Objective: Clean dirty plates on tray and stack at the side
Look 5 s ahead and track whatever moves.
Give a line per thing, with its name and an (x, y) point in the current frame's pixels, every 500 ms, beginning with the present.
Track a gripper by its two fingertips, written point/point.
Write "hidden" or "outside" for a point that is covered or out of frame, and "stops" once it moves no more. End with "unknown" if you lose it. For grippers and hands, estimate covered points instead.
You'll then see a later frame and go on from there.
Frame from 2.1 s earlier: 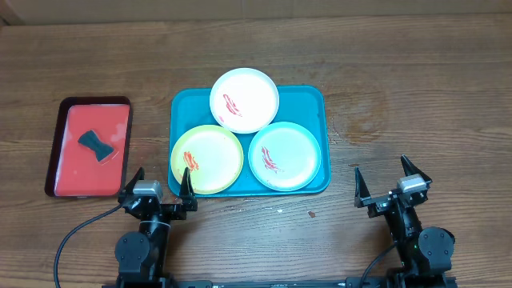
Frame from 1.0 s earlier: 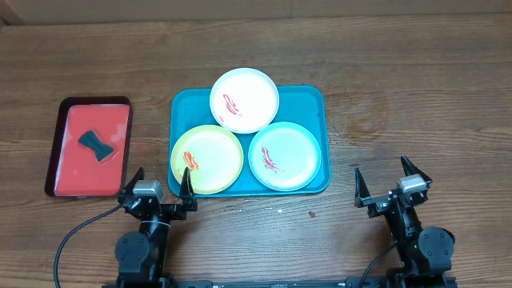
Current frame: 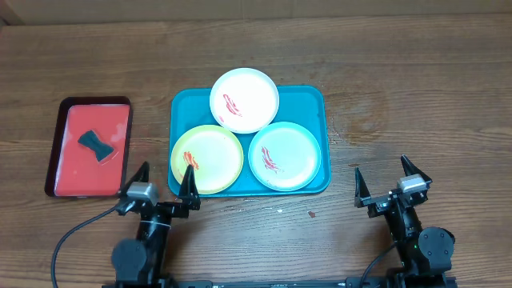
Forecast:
robot's left gripper: (148, 162)/(188, 164) (130, 150)/(180, 159) (135, 110)/(181, 109) (82, 124)/(123, 101) (66, 152)/(89, 120) (85, 158)/(97, 141) (93, 166)/(112, 145) (104, 159)/(104, 159) (83, 156)/(109, 131) (97, 150)/(100, 146) (83, 148)/(101, 130)

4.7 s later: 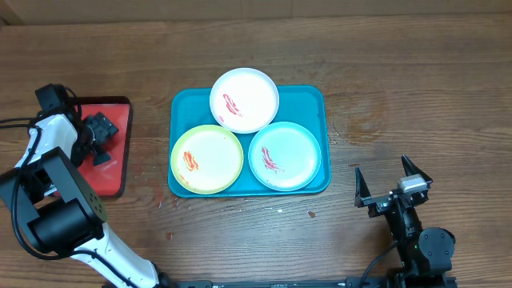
robot's left gripper: (83, 157)/(110, 133) (93, 142)/(94, 141) (92, 173)/(116, 151) (106, 165)/(106, 164) (92, 154)/(103, 141) (102, 155)/(105, 149) (89, 161)/(98, 134) (89, 171)/(102, 144) (111, 166)/(113, 163) (92, 162)/(108, 131) (100, 148)/(100, 147)

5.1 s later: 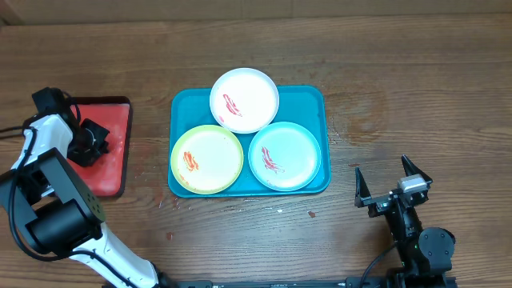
dark green sponge: (94, 145) (93, 147) (94, 153) (95, 155) (96, 157) (98, 150) (97, 152) (96, 154) (93, 156) (91, 158) (88, 159)
robot's left gripper: (104, 151)/(105, 150) (94, 160)/(111, 128) (83, 158)/(95, 140) (80, 163)/(100, 140) (101, 167)/(107, 161) (94, 159)/(109, 126) (93, 146)/(93, 146) (96, 175)/(111, 152) (101, 165)/(107, 155) (86, 168)/(107, 139) (77, 165)/(99, 148)

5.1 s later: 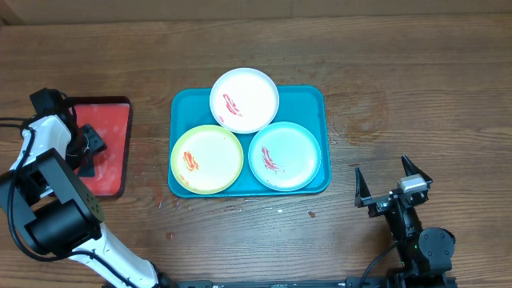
dark green sponge: (86, 162) (88, 164) (90, 163) (91, 153) (91, 143) (67, 110) (94, 145) (92, 136) (92, 106) (148, 131) (204, 157)
robot's left gripper: (80, 163)/(98, 150) (83, 170)/(109, 157) (93, 167)/(94, 167) (71, 133)/(71, 133) (94, 134)/(94, 134) (69, 111)/(69, 111) (77, 134)/(77, 134) (101, 150)/(101, 150) (101, 108)/(101, 108) (197, 144)/(197, 144) (209, 162)/(219, 160)

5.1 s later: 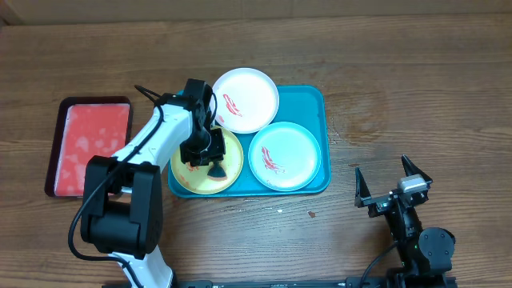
robot's left gripper: (208, 163)/(219, 160) (155, 110)/(191, 97) (147, 112)/(186, 96) (148, 111)/(186, 95) (149, 111)/(187, 95) (150, 110)/(188, 94) (153, 110)/(188, 96) (160, 107)/(181, 99) (162, 117)/(184, 109) (177, 144)/(193, 138) (198, 162)/(212, 156)
robot's right gripper: (358, 168)/(402, 157) (358, 168)/(402, 157) (359, 192)/(414, 166) (369, 142)/(423, 108) (299, 88)/(311, 76) (245, 112)/(275, 110) (229, 130)/(249, 126) (233, 142)/(250, 136) (230, 150)/(246, 145) (239, 151)/(244, 150) (238, 152)/(245, 150)

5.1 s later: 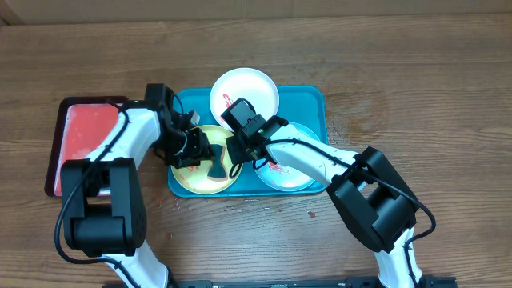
dark green sponge: (216, 162) (219, 163) (216, 164) (215, 164) (214, 165) (212, 165) (189, 162) (194, 155) (193, 152) (180, 153) (182, 153)
robot's left gripper: (202, 163)/(215, 157) (210, 165)/(224, 161) (196, 161)/(214, 156) (201, 162)/(219, 158) (207, 162)/(218, 161) (210, 164)/(211, 164) (178, 162)/(179, 162) (201, 142)/(201, 142) (190, 149)/(190, 149) (172, 154)/(172, 154) (198, 154)/(198, 153)

